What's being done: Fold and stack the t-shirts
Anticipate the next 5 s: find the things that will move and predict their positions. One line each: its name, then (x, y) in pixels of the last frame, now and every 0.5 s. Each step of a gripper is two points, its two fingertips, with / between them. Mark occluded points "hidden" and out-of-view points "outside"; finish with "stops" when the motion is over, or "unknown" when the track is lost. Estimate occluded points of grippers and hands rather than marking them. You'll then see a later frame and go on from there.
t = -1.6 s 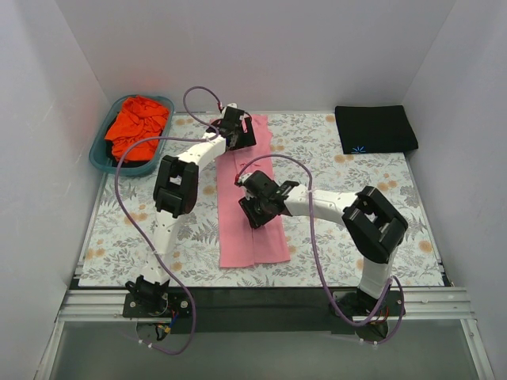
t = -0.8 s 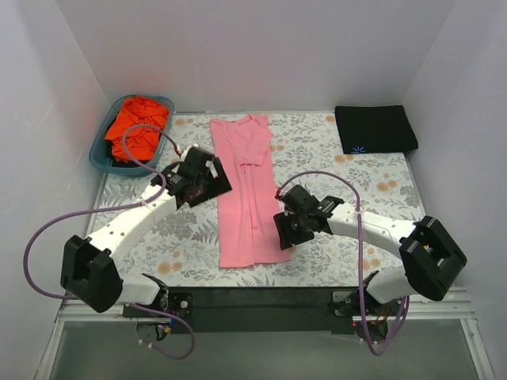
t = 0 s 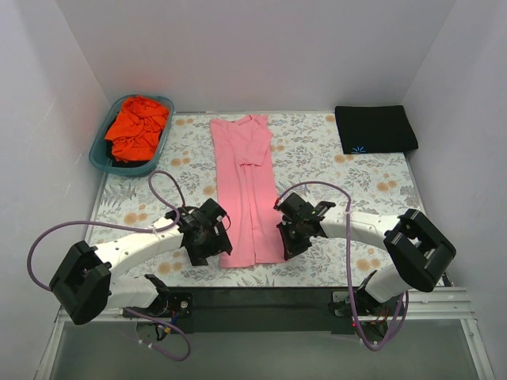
pink t-shirt: (247, 190) (248, 191) (248, 193) (246, 180) (244, 168) (244, 167) (243, 166) (243, 166) (243, 166) (243, 170) (242, 176)
robot's left gripper: (208, 264)/(229, 254) (214, 267)/(226, 262) (220, 271)/(222, 270) (220, 205)/(222, 204) (215, 179)/(216, 178) (214, 176)/(215, 175) (213, 180)/(215, 179) (206, 178)/(219, 170) (230, 201)/(234, 199) (230, 209)/(234, 207) (225, 222)/(233, 218)
robot's right gripper: (286, 258)/(286, 258) (286, 258)/(286, 258) (289, 261)/(289, 261) (275, 204)/(275, 204) (272, 183)/(272, 183) (275, 174)/(275, 174) (274, 175)/(274, 175) (269, 172)/(275, 170) (250, 174)/(250, 174) (246, 176)/(246, 176) (257, 154)/(258, 154)

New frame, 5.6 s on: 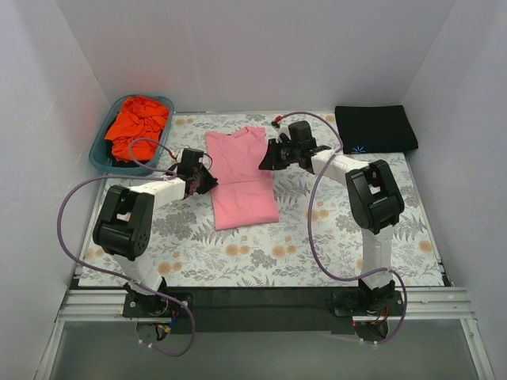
robot's left gripper: (215, 185)/(217, 183) (210, 186)/(213, 183) (222, 202)/(228, 198) (216, 226)/(219, 223) (195, 222)/(210, 211) (189, 229)/(206, 216) (197, 234)/(216, 221) (209, 227)/(224, 220) (214, 225)/(224, 221) (219, 225)/(221, 225) (219, 225)/(221, 225)
robot's right gripper: (259, 167)/(259, 167) (272, 171)/(272, 171) (263, 197)/(264, 197) (274, 214)/(275, 214) (234, 210)/(236, 209) (232, 221)/(233, 221) (246, 199)/(258, 194) (271, 211)/(289, 205) (272, 214)/(289, 208) (273, 221)/(287, 217) (271, 218)/(282, 215)

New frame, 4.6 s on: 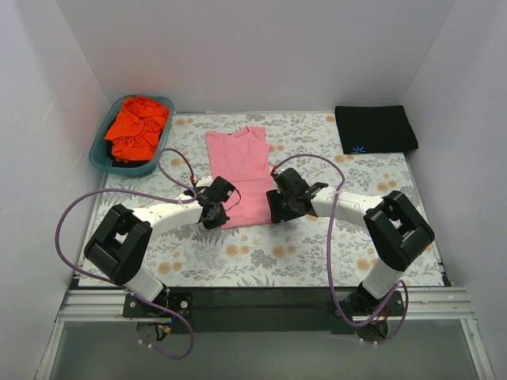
pink t-shirt: (241, 177) (241, 177) (239, 179) (240, 199) (252, 226) (252, 223) (249, 217) (248, 215) (248, 214) (249, 213) (251, 211)
robot's left gripper: (219, 225)/(221, 225) (219, 226)/(221, 225) (220, 229)/(222, 228) (223, 248)/(225, 247) (230, 295)/(232, 294) (221, 247)/(223, 246) (212, 223)/(213, 222) (208, 204)/(210, 204) (209, 203)/(211, 202) (209, 202)/(211, 201) (197, 201)/(215, 190)
robot's right gripper: (272, 220)/(286, 216) (271, 218)/(281, 216) (272, 218)/(276, 217) (279, 233)/(279, 233) (306, 272)/(306, 272) (292, 227)/(292, 227) (279, 201)/(279, 201) (275, 191)/(275, 191) (274, 186)/(274, 186) (273, 186)/(273, 186) (276, 183)/(283, 180)

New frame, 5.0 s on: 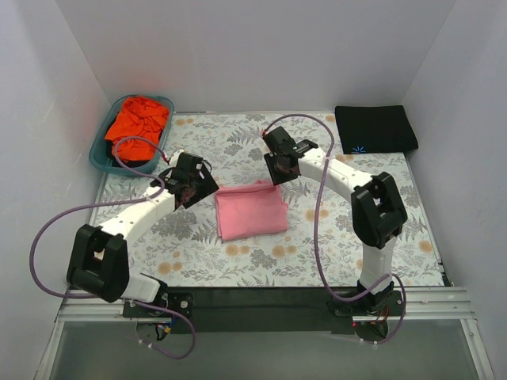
robot's left gripper: (198, 200)/(215, 189) (219, 203)/(224, 201) (221, 186)/(224, 184) (217, 183)/(229, 173) (227, 231)/(228, 230) (220, 231)/(224, 228) (196, 219)/(206, 212) (214, 215)/(229, 211) (271, 222)/(287, 232) (277, 223)/(290, 233) (278, 226)/(279, 227)
robot's right gripper: (276, 183)/(283, 181) (263, 187)/(267, 186) (266, 180)/(269, 181) (269, 176)/(273, 176) (271, 225)/(272, 225) (270, 221)/(271, 221) (238, 230)/(240, 230) (259, 194)/(267, 194) (319, 203)/(340, 207) (315, 211)/(335, 215) (303, 211)/(319, 217)

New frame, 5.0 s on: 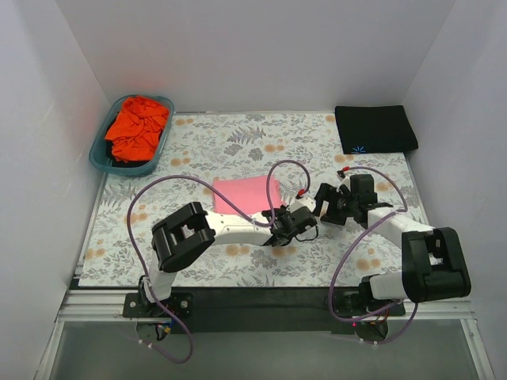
pink t-shirt: (250, 206) (249, 206) (249, 207) (256, 200) (288, 166) (315, 136) (332, 126) (344, 121) (351, 116) (356, 118) (362, 119)
robot's left gripper: (278, 226)/(280, 227) (278, 223)/(280, 224) (278, 226)/(279, 227) (272, 209)/(287, 214) (187, 192)/(212, 185) (173, 211)/(199, 201) (171, 217)/(197, 207) (172, 216)/(198, 207) stops
robot's right gripper: (304, 211)/(320, 217) (274, 205)/(288, 210) (260, 210)/(266, 212) (272, 202)/(272, 202) (306, 160)/(306, 160) (334, 124)/(334, 124) (353, 116)/(353, 116) (360, 115)/(360, 115) (366, 106)/(366, 106) (375, 107)/(375, 107) (379, 117)/(379, 117)

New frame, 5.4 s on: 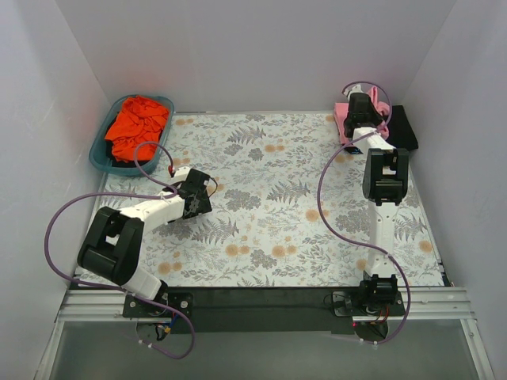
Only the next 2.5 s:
robot's left gripper: (174, 217)/(201, 209) (175, 216)/(201, 209) (175, 216)/(202, 209) (172, 202)/(200, 192) (151, 194)/(178, 178) (134, 207)/(158, 188)
robot's right gripper: (383, 119)/(383, 119) (385, 119)/(387, 118) (389, 127)/(406, 120) (379, 103)/(406, 101) (372, 149)/(403, 155) (362, 191)/(393, 195)

